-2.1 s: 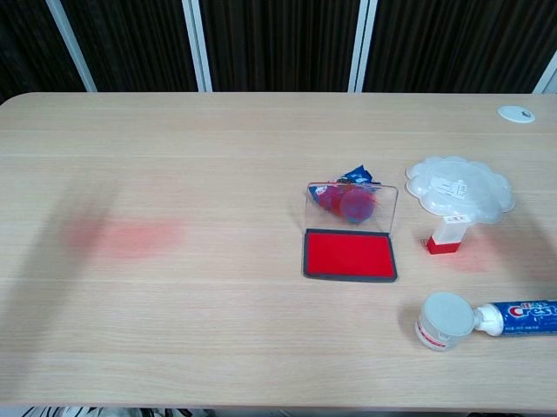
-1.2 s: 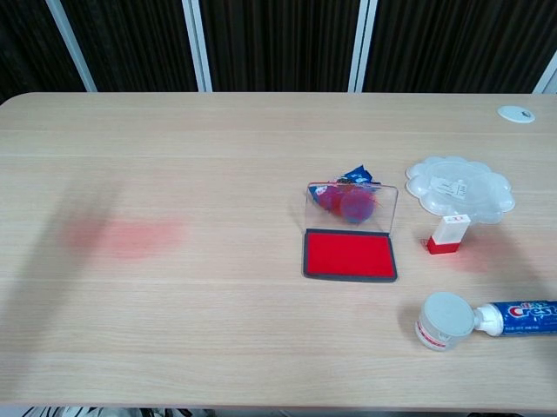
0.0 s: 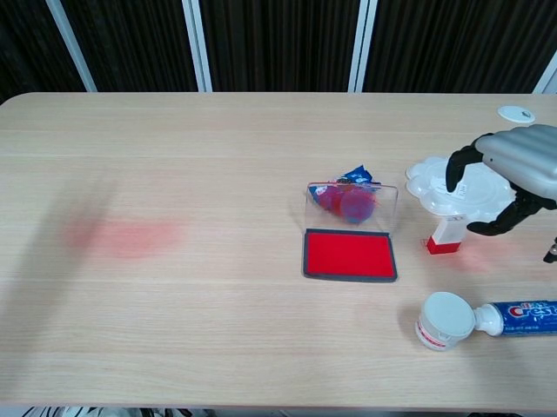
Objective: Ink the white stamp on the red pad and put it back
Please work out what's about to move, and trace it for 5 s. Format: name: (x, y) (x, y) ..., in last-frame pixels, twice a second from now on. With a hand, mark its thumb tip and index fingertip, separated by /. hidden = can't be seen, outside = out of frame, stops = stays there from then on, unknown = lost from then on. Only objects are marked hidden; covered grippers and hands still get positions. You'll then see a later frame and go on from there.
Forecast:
white stamp with red base: (447, 235) (447, 235) (447, 235) (447, 235) (447, 234) (449, 233) (444, 230) (435, 224) (400, 228) (358, 233) (345, 241)
silver robot hand with black fingers: (469, 227)/(451, 189) (455, 233)/(438, 201) (449, 236)/(436, 212) (445, 240)/(437, 223) (446, 240)/(440, 225) (449, 239)/(442, 224) (445, 235)/(438, 220) (434, 230)/(428, 214) (399, 235)/(392, 217) (357, 240)/(349, 221) (343, 248)/(336, 228)

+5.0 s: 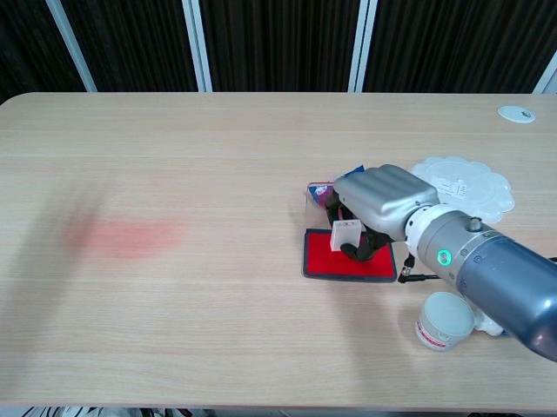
white stamp with red base: (345, 241) (344, 243) (339, 238) (335, 234) (333, 241) (336, 238) (360, 214) (429, 197) (463, 207) (464, 223) (465, 229)
silver robot hand with black fingers: (343, 248)/(336, 228) (342, 251)/(334, 231) (338, 246)/(330, 225) (334, 241)/(327, 220) (331, 248)/(326, 227) (334, 245)/(329, 225) (359, 220)/(353, 200) (427, 203)/(423, 183) (461, 212)/(456, 193) (462, 228)/(458, 210) (463, 235)/(458, 216)

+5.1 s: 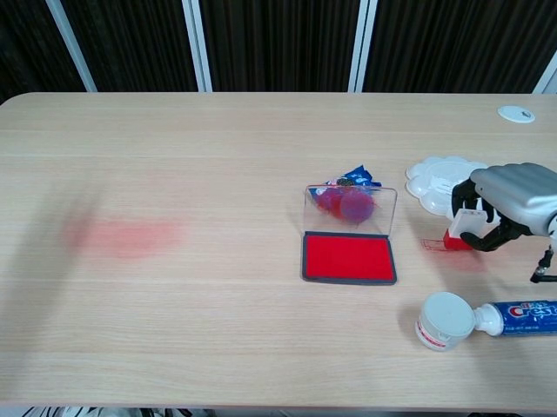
silver robot hand with black fingers: (463, 235)/(458, 217) (463, 240)/(459, 222) (464, 244)/(460, 226) (464, 242)/(459, 224) (465, 242)/(460, 225) (464, 241)/(457, 225) (464, 241)/(457, 226) (462, 242)/(456, 227) (461, 242)/(454, 225) (464, 248)/(448, 220) (472, 252)/(436, 191)

